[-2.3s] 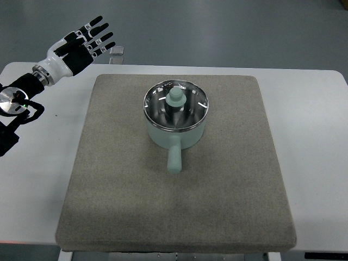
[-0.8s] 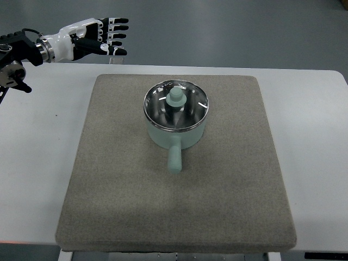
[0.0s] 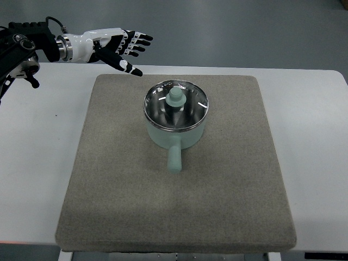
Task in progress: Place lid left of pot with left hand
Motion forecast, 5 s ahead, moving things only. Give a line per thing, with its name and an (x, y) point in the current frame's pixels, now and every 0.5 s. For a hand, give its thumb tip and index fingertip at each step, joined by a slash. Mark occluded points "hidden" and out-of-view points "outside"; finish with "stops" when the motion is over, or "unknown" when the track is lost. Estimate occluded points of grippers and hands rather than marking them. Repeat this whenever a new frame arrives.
left robot hand: (141, 74)/(152, 39) (153, 82)/(171, 46) (164, 90)/(189, 53) (167, 96)/(198, 60) (159, 100)/(194, 67) (156, 107)/(193, 78) (157, 113)/(196, 85) (158, 111)/(197, 83) (158, 107)/(196, 80) (159, 107)/(192, 85) (162, 105)/(187, 92)

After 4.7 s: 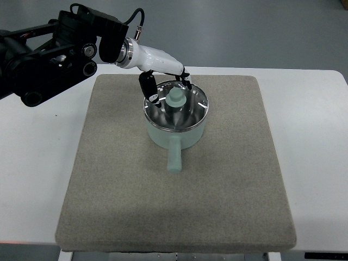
glass lid with mint-green knob: (176, 105) (176, 105) (175, 105) (173, 100) (162, 82) (133, 90) (104, 97) (106, 102) (109, 107) (111, 110) (111, 110)
left robot hand: (160, 107)/(190, 89) (164, 103)/(184, 94) (168, 100)/(183, 95) (167, 94)/(180, 88) (155, 76)/(168, 70) (127, 85)/(138, 78) (99, 94)/(109, 86) (102, 92)/(109, 77) (106, 77)/(109, 49) (108, 64)/(108, 27) (103, 55)/(103, 26)

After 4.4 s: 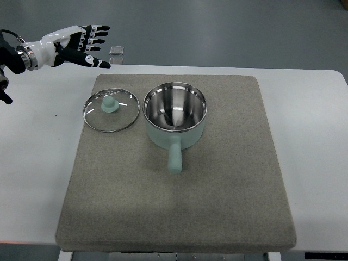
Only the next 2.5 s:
left robot hand: (110, 66)/(109, 28) (104, 58)/(104, 27) (98, 49)/(100, 25) (94, 42)/(96, 25) (95, 44)/(98, 27) (97, 45)/(98, 29)

